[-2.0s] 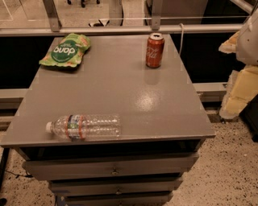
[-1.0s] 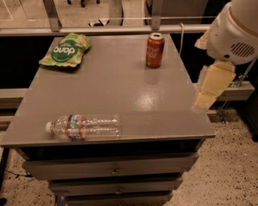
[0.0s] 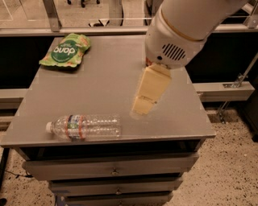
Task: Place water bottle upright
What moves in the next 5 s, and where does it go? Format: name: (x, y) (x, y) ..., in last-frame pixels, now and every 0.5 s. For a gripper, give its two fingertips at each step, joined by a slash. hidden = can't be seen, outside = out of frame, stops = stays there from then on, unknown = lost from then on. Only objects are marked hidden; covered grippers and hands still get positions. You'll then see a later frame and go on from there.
clear plastic water bottle: (85, 127) (85, 127) (85, 127) (85, 127) (85, 127) (85, 127) (85, 127) (85, 125) (87, 120) (90, 115) (95, 104)
robot gripper with yellow fingers: (137, 117)/(148, 52) (120, 131)/(131, 66) (103, 144)/(114, 80) (89, 150)/(98, 87) (75, 153)/(83, 91) (69, 155)/(76, 94) (63, 157)/(69, 97) (64, 149)/(67, 100) (67, 139)/(70, 103) (69, 130)/(72, 106) (74, 114)/(78, 94)

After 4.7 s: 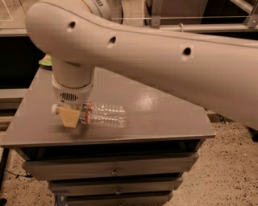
clear plastic water bottle: (90, 113) (97, 100) (103, 86) (103, 81) (102, 76) (115, 74) (134, 77) (134, 77) (130, 78) (127, 81) (127, 87)
robot gripper with yellow fingers: (70, 127)/(73, 107) (76, 108)/(81, 88) (81, 90)/(90, 68) (81, 82)/(91, 60) (81, 75)/(92, 52) (96, 71)/(107, 50) (117, 71)/(129, 51) (118, 71)/(130, 51) (115, 72)/(129, 53) (113, 74)/(128, 57) (114, 80)/(129, 63)

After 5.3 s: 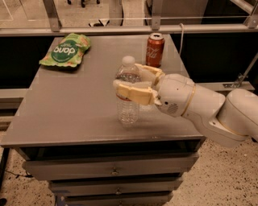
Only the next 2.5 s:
robot gripper with yellow fingers: (115, 84)/(130, 67) (115, 86)/(129, 69) (114, 87)/(129, 69) (114, 91)/(131, 68) (111, 104)/(136, 64) (125, 112)/(150, 62)

